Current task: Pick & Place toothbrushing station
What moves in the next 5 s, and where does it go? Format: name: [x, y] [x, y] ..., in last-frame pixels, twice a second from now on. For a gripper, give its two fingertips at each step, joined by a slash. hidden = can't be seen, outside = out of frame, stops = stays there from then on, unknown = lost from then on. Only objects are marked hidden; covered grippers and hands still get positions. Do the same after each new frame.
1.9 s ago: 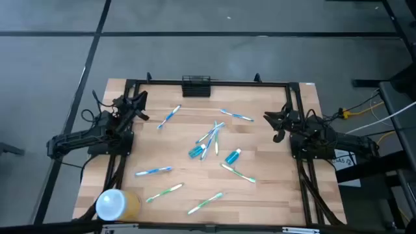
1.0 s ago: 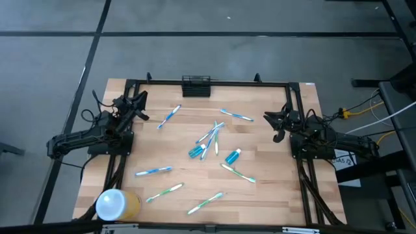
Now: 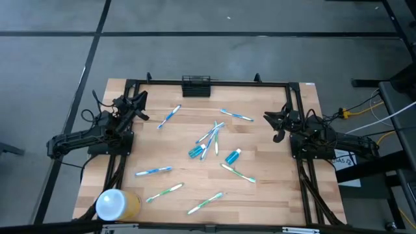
robot's left gripper: [147, 92]/[148, 92] [147, 92]/[148, 92] [147, 92]/[148, 92] [147, 92]/[148, 92] [152, 96]/[153, 97] [167, 130]/[166, 131] [170, 125]/[170, 126] [151, 117]/[151, 118] [161, 83]/[161, 84] [160, 96]/[162, 98] [155, 99]/[163, 107]
robot's right gripper: [263, 116]/[264, 113] [263, 116]/[264, 113] [263, 116]/[264, 113] [264, 114]/[265, 111] [265, 113]/[266, 111] [264, 127]/[263, 124] [265, 122]/[264, 120] [301, 117]/[298, 115] [260, 125]/[261, 122] [226, 127]/[227, 126] [220, 105]/[222, 102]

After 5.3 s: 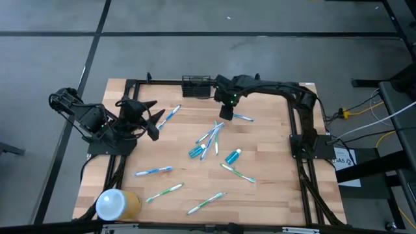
blue and white toothbrush: [237, 115] [237, 115] [237, 115] [233, 115] [215, 91] [202, 70] [204, 64] [205, 67] [204, 71] [204, 73] [204, 75]
robot's left gripper: [158, 102]/[165, 110] [163, 99]/[170, 107] [165, 97]/[173, 105] [163, 98]/[171, 106] [149, 98]/[157, 107] [151, 101]/[159, 109] [154, 104]/[161, 111] [156, 106]/[164, 114] [161, 111]/[169, 119] [162, 112]/[170, 120] [161, 114]/[169, 122]
robot's right gripper: [225, 112]/[226, 108] [222, 112]/[224, 107] [224, 115]/[226, 110] [219, 112]/[219, 112] [195, 80]/[195, 80] [197, 61]/[197, 61] [203, 54]/[203, 54] [203, 58]/[203, 58] [201, 64]/[201, 64] [201, 67]/[201, 67] [200, 67]/[200, 67]

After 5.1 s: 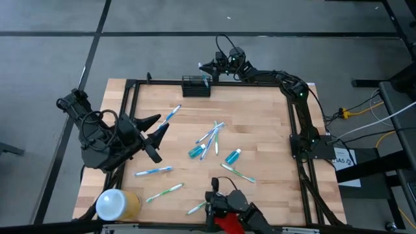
robot's left gripper: [161, 115]/[169, 124] [163, 121]/[170, 129] [159, 113]/[167, 123] [158, 117]/[162, 121] [157, 112]/[163, 119] [156, 111]/[162, 118] [155, 114]/[161, 122] [156, 116]/[161, 124] [156, 117]/[161, 124] [154, 114]/[159, 122] [153, 113]/[158, 121]
robot's right gripper: [200, 66]/[200, 66] [200, 68]/[201, 65] [208, 65]/[208, 62] [239, 127]/[239, 124] [240, 142]/[243, 142] [237, 155]/[243, 156] [233, 151]/[240, 153] [232, 142]/[239, 145] [233, 150]/[241, 152] [234, 154]/[242, 156] [225, 142]/[232, 146]

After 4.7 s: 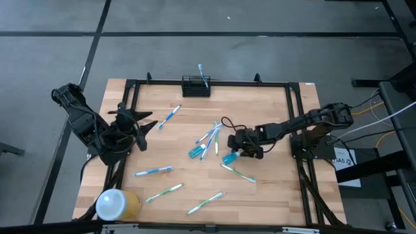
small blue mouthwash bottle: [231, 157] [224, 154] [223, 153] [223, 153] [223, 153] [222, 152] [217, 147] hidden [199, 76] [196, 74] [195, 75]
robot's left gripper: [153, 113]/[158, 121] [153, 114]/[158, 121] [153, 112]/[158, 119] [153, 111]/[158, 119] [154, 112]/[158, 120] [154, 113]/[159, 120] [153, 111]/[157, 118] [151, 107]/[155, 114] [151, 104]/[156, 110] [155, 105]/[160, 111] [156, 106]/[161, 111]
robot's right gripper: [232, 150]/[240, 153] [219, 139]/[225, 143] [225, 141]/[234, 142] [222, 145]/[231, 146] [217, 147]/[225, 147] [221, 146]/[224, 146] [201, 128]/[204, 127] [196, 84]/[199, 83] [194, 70]/[197, 69] [186, 64]/[189, 63] [194, 61]/[196, 61]

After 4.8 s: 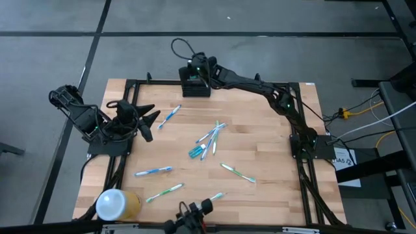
robot's left gripper: [155, 106]/[160, 111] [156, 106]/[161, 112] [157, 108]/[162, 113] [157, 110]/[162, 116] [157, 112]/[162, 119] stops

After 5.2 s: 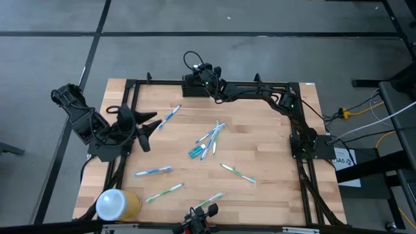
robot's left gripper: [158, 114]/[162, 121] [157, 115]/[162, 122] [158, 115]/[162, 122] [157, 116]/[161, 123] [157, 116]/[161, 123] [157, 117]/[161, 125] [156, 118]/[160, 125] [155, 117]/[159, 125] [155, 117]/[159, 125] [150, 110]/[154, 118] [155, 124]/[158, 131]
robot's right gripper: [195, 67]/[198, 66] [196, 65]/[199, 65] [196, 65]/[198, 65] [196, 65]/[199, 65] [195, 66]/[198, 65] [194, 66]/[197, 65] [195, 66]/[198, 65] [194, 66]/[198, 65] [189, 69]/[193, 67] [178, 95]/[180, 91] [223, 142]/[223, 137]

